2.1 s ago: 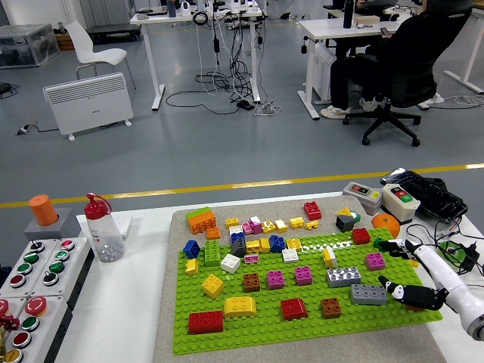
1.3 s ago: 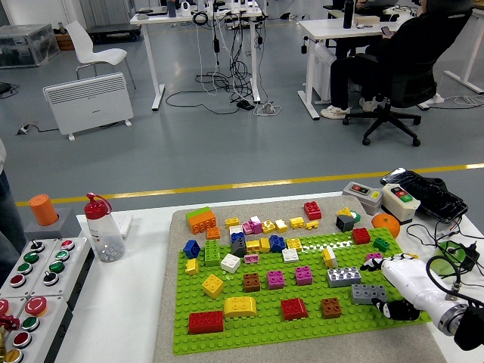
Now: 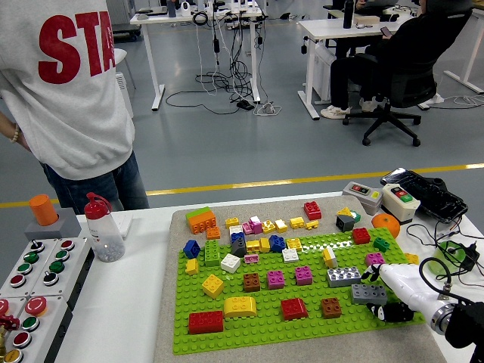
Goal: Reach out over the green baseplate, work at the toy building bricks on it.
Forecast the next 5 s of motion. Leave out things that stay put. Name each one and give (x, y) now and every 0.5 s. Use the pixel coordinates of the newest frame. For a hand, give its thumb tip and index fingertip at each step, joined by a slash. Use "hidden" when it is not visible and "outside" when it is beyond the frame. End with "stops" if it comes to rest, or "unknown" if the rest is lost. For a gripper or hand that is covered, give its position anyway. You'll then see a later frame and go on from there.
long gray brick: (369, 294) (369, 294) (368, 294) (367, 291) (347, 298) (327, 321) (324, 336) (327, 337) (328, 334) (328, 330) (322, 325)
red curved brick: (294, 309) (294, 309) (294, 309) (294, 309) (294, 309) (294, 309) (294, 309) (294, 309) (295, 305) (301, 296) (305, 289)
brown square brick: (330, 308) (330, 308) (330, 308) (330, 308) (330, 308) (330, 308) (330, 308) (330, 308) (332, 301) (360, 288) (401, 278)
white and black robot hand: (368, 305)/(361, 278) (368, 305)/(365, 283) (368, 302)/(366, 283) (366, 299)/(365, 281) (347, 306)/(345, 287) (328, 331)/(324, 309) (326, 345)/(321, 323) (328, 346)/(324, 325) (329, 343)/(325, 322) (328, 339)/(324, 318) (323, 334)/(318, 313)
human hand with bead bracelet on the left: outside outside outside outside outside outside (122, 144)/(125, 151) (218, 222)/(221, 236) (285, 283)/(290, 301) (296, 286)/(300, 305) (302, 279)/(304, 299)
human hand with black watch on the right: outside outside outside outside outside outside (217, 135)/(225, 142) (269, 209)/(288, 213) (312, 276)/(337, 276) (348, 288)/(369, 284) (389, 279)/(409, 272)

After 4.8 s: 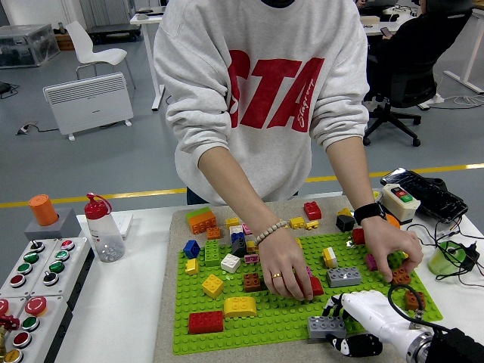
long gray brick: (327, 327) (315, 321) (316, 321) (315, 318) (315, 320) (315, 318) stops
red curved brick: (311, 287) (296, 292) stops
white and black robot hand: (327, 336)/(323, 315) (316, 330)/(312, 310) (318, 329)/(312, 309) (317, 326)/(312, 306) (316, 328)/(311, 309) (316, 326)/(310, 306) (317, 325)/(311, 305) (317, 325)/(310, 301) (316, 327)/(306, 299) (312, 325)/(303, 293) (312, 313)/(303, 299)
human hand with bead bracelet on the left: (307, 278)/(309, 298) (293, 282)/(296, 301) (251, 178)/(250, 186) (176, 172)/(175, 185) (151, 199)/(141, 213) (157, 201)/(146, 216) (161, 204)/(148, 218) stops
human hand with black watch on the right: (389, 279)/(408, 271) (389, 279)/(411, 275) (361, 206)/(390, 205) (291, 170)/(312, 171) (265, 157)/(268, 163) (279, 175)/(283, 181) (286, 181)/(289, 186) stops

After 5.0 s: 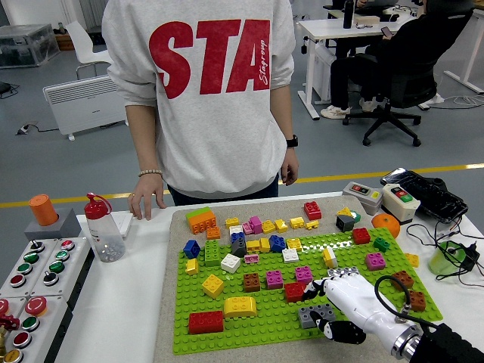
white and black robot hand: (312, 313)/(303, 299) (314, 315)/(305, 310) (315, 316)/(306, 311) (316, 317)/(307, 313) (316, 319)/(307, 316) (315, 321)/(305, 318) (313, 323)/(304, 320) (315, 307)/(306, 302) (341, 281)/(332, 272) (357, 270)/(348, 245) (347, 275)/(338, 248)
human hand with black watch on the right: (284, 180)/(287, 185) (286, 180)/(289, 185) (296, 179)/(300, 184) (289, 206)/(304, 218) (282, 223)/(303, 240) (281, 224)/(302, 241) (278, 224)/(298, 242) stops

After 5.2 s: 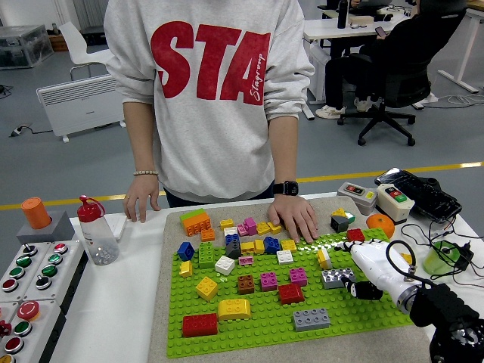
long gray brick: (338, 278) (338, 278) (338, 278) (338, 278) (338, 278) (338, 278) (337, 278) (335, 277) (323, 271) (308, 295) (307, 311)
white and black robot hand: (343, 278)/(334, 249) (344, 285)/(335, 259) (340, 288)/(332, 265) (340, 284)/(333, 263) (341, 282)/(335, 263) (341, 284)/(334, 268) (339, 284)/(333, 268) (337, 283)/(330, 267) (326, 277)/(318, 259) (312, 302)/(302, 284) (312, 318)/(302, 299)
human hand with bead bracelet on the left: (157, 209)/(143, 222) (157, 209)/(143, 222) (180, 175)/(175, 186) (311, 127)/(306, 137) (448, 99)/(440, 110) outside outside outside outside outside outside
human hand with black watch on the right: (277, 225)/(297, 242) (277, 225)/(297, 242) (309, 194)/(311, 208) (358, 95)/(365, 106) (479, 76)/(482, 85) outside outside outside outside outside outside

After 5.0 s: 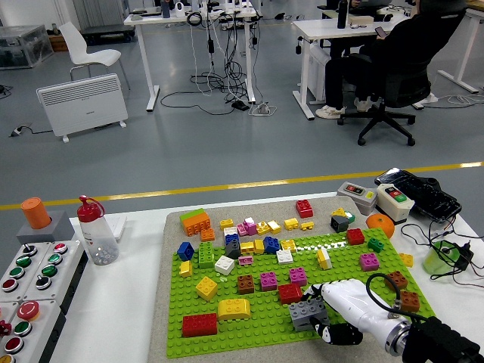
robot's right hand: (311, 308) (314, 307) (314, 311) (314, 313) (313, 310) (311, 305) (308, 299) (311, 301) (314, 300) (311, 300) (311, 296)

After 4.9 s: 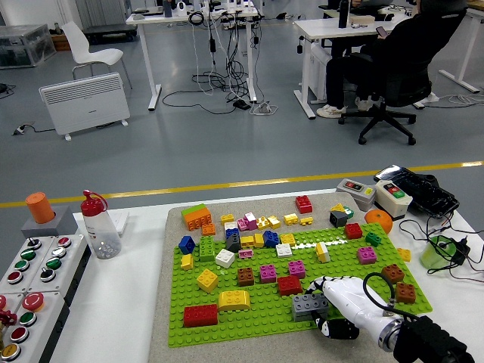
white and black robot hand: (313, 312)/(306, 293) (314, 312)/(306, 293) (315, 313)/(305, 288) (314, 317)/(304, 288) (311, 321)/(301, 282) (307, 320)/(298, 270) (294, 305)/(286, 257) (292, 300)/(281, 287) (296, 308)/(286, 305) (298, 313)/(288, 310) (300, 315)/(290, 313)
human hand with bead bracelet on the left: outside outside outside outside (320, 107)/(313, 108) (267, 126)/(262, 129) (183, 160)/(179, 163) (166, 173)/(162, 183) (175, 196)/(174, 215) (176, 217)/(180, 242) (176, 218)/(178, 246)
human hand with black watch on the right: outside outside outside outside (437, 174)/(445, 182) (360, 168)/(364, 177) (314, 165)/(317, 171) (308, 163)/(308, 168) (290, 157)/(289, 162) (267, 148)/(269, 153) (268, 151)/(269, 157)

